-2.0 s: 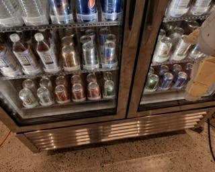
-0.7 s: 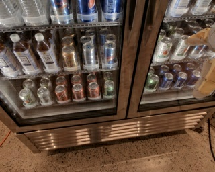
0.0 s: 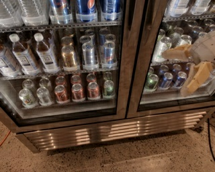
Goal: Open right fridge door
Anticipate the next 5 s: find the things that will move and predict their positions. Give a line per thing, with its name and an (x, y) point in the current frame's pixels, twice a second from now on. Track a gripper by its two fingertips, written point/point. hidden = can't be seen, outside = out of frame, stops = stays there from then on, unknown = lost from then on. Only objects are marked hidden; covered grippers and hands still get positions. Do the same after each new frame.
robot gripper: (162, 55)/(183, 94) (151, 56)/(170, 92) (154, 54)/(171, 92) (160, 52)/(173, 93) (168, 50)/(176, 93) (165, 46)/(178, 92) (164, 45)/(179, 92) (159, 42)/(165, 85) (156, 41)/(160, 83) (148, 39)/(158, 87) (133, 33)/(146, 89)

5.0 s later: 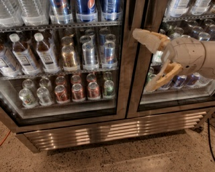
robot gripper: (133, 33)/(146, 89) (137, 31)/(145, 86) (149, 27)/(144, 79) (154, 24)/(142, 73) (146, 23)/(136, 70) (137, 23)/(132, 68) (133, 23)/(130, 67) (131, 22)/(133, 65) (130, 23)/(135, 65) (129, 22)/(135, 65) (129, 22)/(133, 62)

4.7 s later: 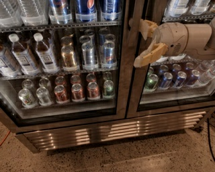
robot gripper: (129, 22)/(135, 65) (129, 22)/(132, 61) (129, 23)/(125, 50) (129, 23)/(125, 41) (128, 23)/(126, 37) (128, 23)/(128, 35) stops

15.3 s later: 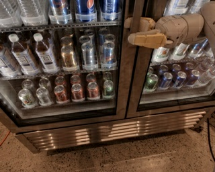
robot gripper: (125, 23)/(129, 39) (125, 23)/(133, 44) (125, 23)/(148, 60) (124, 23)/(151, 62) (124, 22)/(154, 64) (124, 22)/(154, 64) (124, 22)/(154, 64) (124, 22)/(145, 57) (125, 23)/(132, 46) (125, 23)/(129, 40) (125, 23)/(129, 39)

